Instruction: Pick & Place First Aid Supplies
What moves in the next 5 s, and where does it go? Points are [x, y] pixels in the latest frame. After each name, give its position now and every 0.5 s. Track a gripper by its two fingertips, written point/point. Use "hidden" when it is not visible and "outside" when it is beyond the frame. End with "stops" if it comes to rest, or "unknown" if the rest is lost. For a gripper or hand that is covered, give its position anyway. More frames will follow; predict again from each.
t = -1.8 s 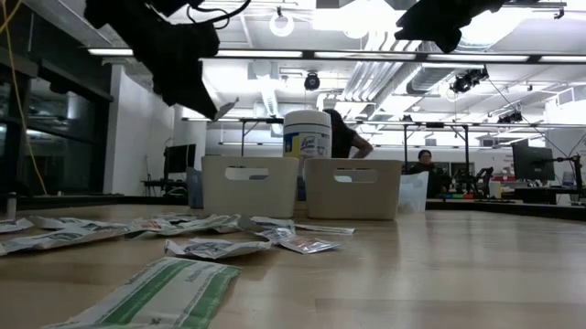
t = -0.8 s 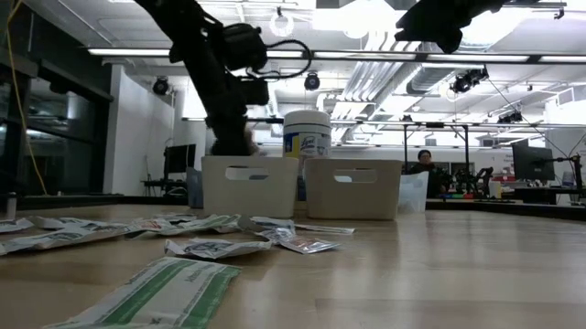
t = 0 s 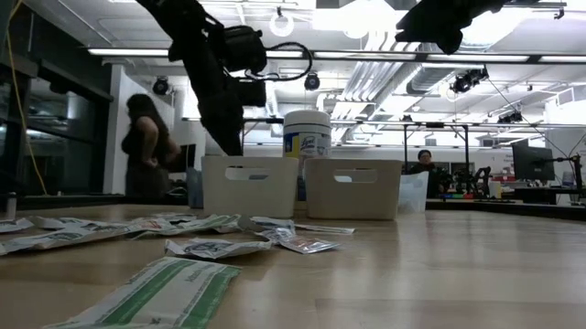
small printed white sachet: [175, 218] [175, 218] [175, 218] [175, 218] [175, 218] [175, 218] [169, 211] [139, 180] [142, 100] [156, 5] hidden
robot's left gripper: [243, 164]/[242, 164] [199, 144]/[193, 143] [162, 172]/[154, 171] [161, 197]/[156, 197] [169, 202]/[162, 204] [169, 214]/[162, 217] [141, 238]/[138, 239] [128, 224]/[128, 224] [152, 103]/[152, 103] outside outside

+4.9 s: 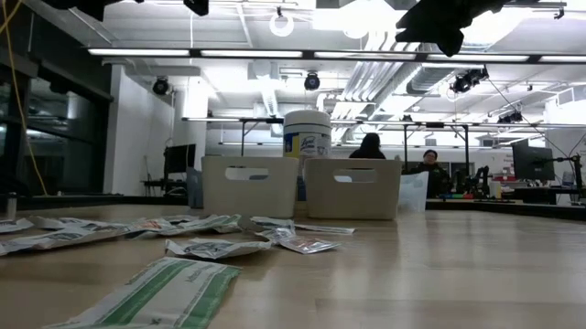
flat white packet: [172, 220] [172, 220] [172, 220] [172, 220] [172, 220] [172, 220] [172, 220] [172, 220] [172, 220] [178, 218] [160, 215]
robot's left gripper: outside [272, 49]/[272, 49] [314, 134]/[314, 134] [338, 151]/[338, 151] [335, 152]/[337, 151] [256, 124]/[247, 122] [193, 143]/[177, 141] [164, 193]/[152, 194] [173, 203]/[163, 206] [154, 243]/[144, 248] [141, 247]/[140, 247]
robot's right gripper: [394, 29]/[395, 40] [394, 33]/[396, 43] [393, 35]/[396, 44] [394, 37]/[397, 46] [395, 39]/[398, 48] [397, 43]/[400, 51] stops

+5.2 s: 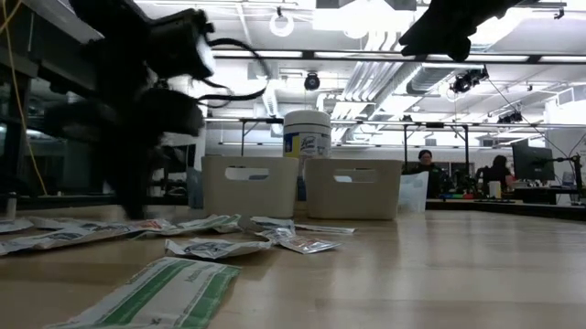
flat white packet: [146, 215] hidden hidden hidden hidden hidden [340, 167] hidden hidden hidden hidden
white wipe packet: [60, 223] [46, 223] [31, 224] [16, 224] stops
robot's left gripper: [132, 225]/[132, 225] [164, 96]/[164, 96] outside outside outside [323, 113]/[323, 113] [331, 163]/[332, 163] [321, 149]/[323, 150] [266, 122]/[263, 123] [138, 154]/[132, 151] [47, 198]/[35, 196]
robot's right gripper: [399, 45]/[401, 54] [399, 45]/[401, 54] [399, 45]/[401, 54] [399, 46]/[401, 54] [396, 42]/[399, 50] [395, 40]/[398, 49] [397, 43]/[400, 51] [398, 44]/[401, 53] [399, 46]/[401, 54] [400, 46]/[402, 55] [403, 30]/[402, 44]

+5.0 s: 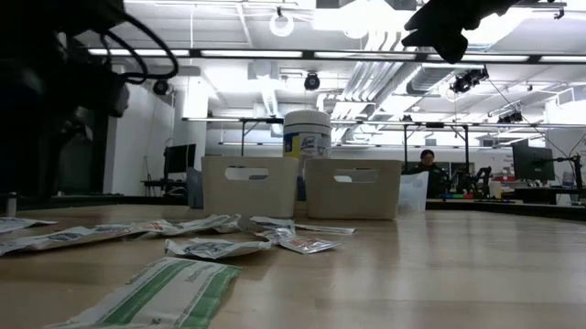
white wipe packet: [16, 224] [17, 217] [26, 206] [63, 177] [100, 149] [192, 96] [289, 95] [336, 129] [341, 145] hidden hidden
robot's left gripper: [47, 198]/[35, 196] [18, 223]/outside [14, 237]/outside [14, 241]/[13, 241] [83, 183]/[83, 183] [198, 106]/[198, 106] [288, 104]/[288, 104] [334, 142]/[334, 142] [331, 158]/[331, 158] [318, 150]/[318, 151] [280, 121]/[276, 122]

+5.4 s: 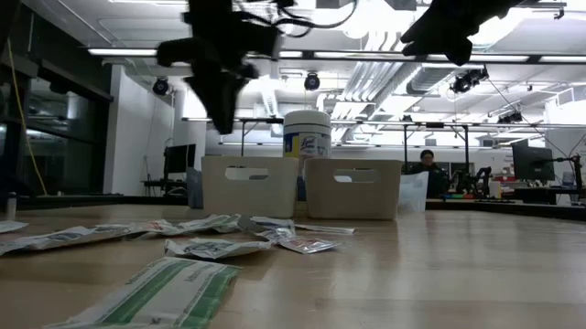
small silvery white sachet: [269, 222] [269, 222] [269, 222] [269, 222] [264, 222] [229, 220] [214, 218] [199, 215] [197, 201] [245, 142] [292, 84]
thin wrapped bandage: [324, 229] [324, 229] [324, 229] [324, 229] [319, 228] [309, 226] [307, 226] [305, 226] [304, 227] [306, 227] [308, 227]
robot's left gripper: [231, 132]/[227, 133] [214, 164]/[211, 163] [233, 199]/[231, 200] [241, 209]/[242, 214] [238, 212]/[235, 218] [213, 221]/[202, 229] [209, 220]/[196, 230] [190, 232]/[187, 233] [188, 189]/[188, 189] [254, 122]/[254, 122] [300, 62]/[300, 62]
robot's right gripper: [401, 44]/[403, 54] [401, 44]/[403, 54] [402, 45]/[404, 56] [403, 46]/[404, 56] [403, 46]/[404, 57] [402, 46]/[404, 57] [402, 46]/[404, 57] [403, 46]/[405, 57] [403, 46]/[405, 57] [402, 43]/[403, 55] [364, 40]/[367, 57]

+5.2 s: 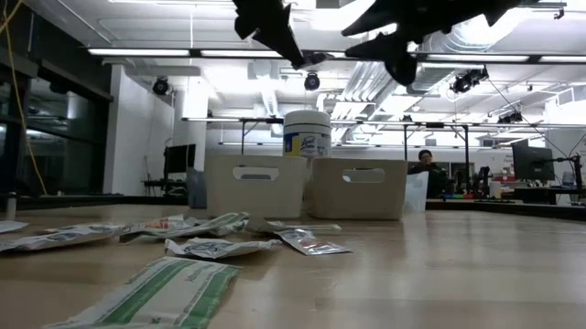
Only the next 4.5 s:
small silvery white sachet: [311, 60] [311, 64] [310, 68] [320, 91] [340, 128] [350, 153] [353, 175] hidden hidden hidden
robot's left gripper: [300, 60]/[300, 60] [300, 59]/[300, 59] [299, 59]/[299, 59] [272, 65]/[269, 71] [218, 91]/[215, 95] [156, 153]/[150, 149] [128, 172]/[115, 166] [103, 199]/[78, 195] [96, 230]/[70, 232] [84, 254]/[79, 255]
robot's right gripper: [343, 37]/[345, 54] [317, 45]/[320, 61] [317, 58]/[317, 58] [328, 87]/[328, 87] [353, 126]/[353, 126] [358, 140]/[358, 140] [357, 143]/[363, 152] [347, 120]/[356, 139] [318, 52]/[317, 73] [315, 53]/[316, 72]

